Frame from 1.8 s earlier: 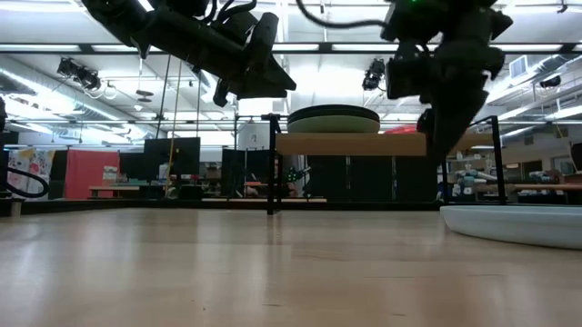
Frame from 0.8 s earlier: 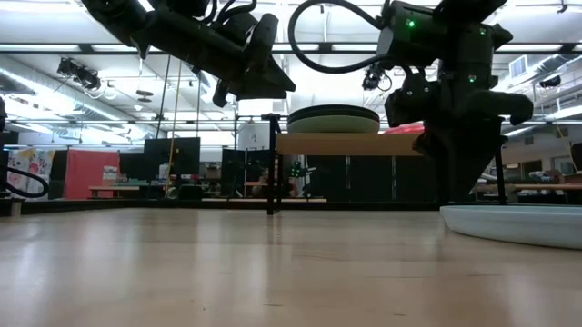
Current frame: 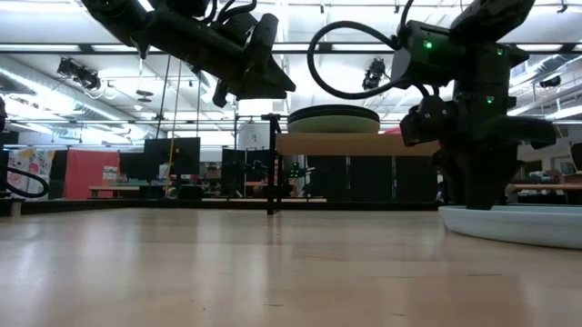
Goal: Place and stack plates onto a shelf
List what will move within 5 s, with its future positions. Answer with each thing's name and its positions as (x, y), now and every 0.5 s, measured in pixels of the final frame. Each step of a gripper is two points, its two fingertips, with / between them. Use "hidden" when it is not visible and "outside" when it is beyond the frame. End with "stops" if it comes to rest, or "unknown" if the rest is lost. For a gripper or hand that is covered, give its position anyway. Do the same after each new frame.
white plate: (542, 225) (522, 228) (489, 225) (445, 204) (363, 110) (298, 37) (302, 49) (305, 61) (314, 74) (326, 87) (336, 98)
robot's left gripper: (286, 93)/(294, 87) (287, 92)/(294, 87) (272, 57)/(275, 52) (201, 39)/(201, 35) (162, 66)/(161, 63) (155, 90)/(154, 87) (160, 94)/(159, 91) (157, 78)/(155, 75) (158, 84)/(157, 81) stops
robot's right gripper: (473, 228)/(462, 227) (463, 227)/(459, 227) (445, 222)/(444, 223) (411, 207)/(411, 208) (361, 155)/(362, 157) (308, 74)/(308, 76) (306, 50)/(307, 51) (325, 68)/(326, 69) (339, 83)/(340, 83) (357, 95)/(358, 96) (362, 98)/(363, 99)

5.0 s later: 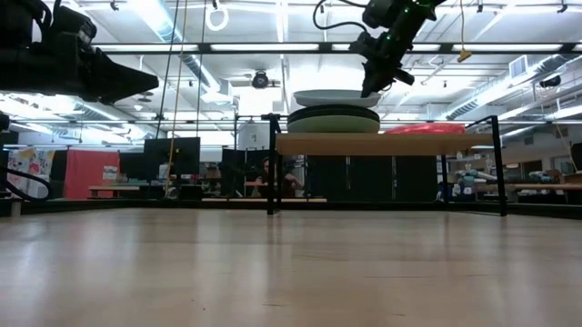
robot's right gripper: (362, 98)/(363, 99) (361, 98)/(363, 99) (359, 96)/(364, 100) (349, 88)/(349, 88) (343, 61)/(343, 62) (375, 28)/(375, 28) (417, 31)/(417, 31) (450, 56)/(450, 57) (477, 41)/(477, 42) (464, 53)/(464, 53) (454, 75)/(454, 75)

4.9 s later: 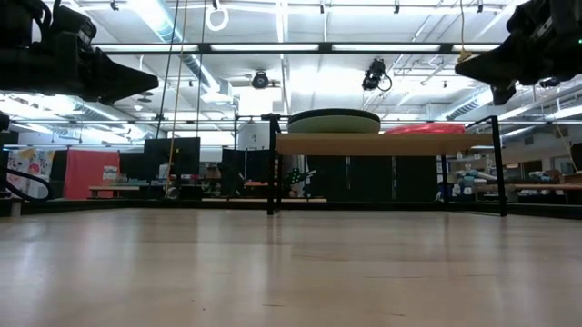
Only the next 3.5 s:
robot's right gripper: (455, 70)/(455, 71) (450, 86)/(450, 87) (448, 91)/(448, 91) stops

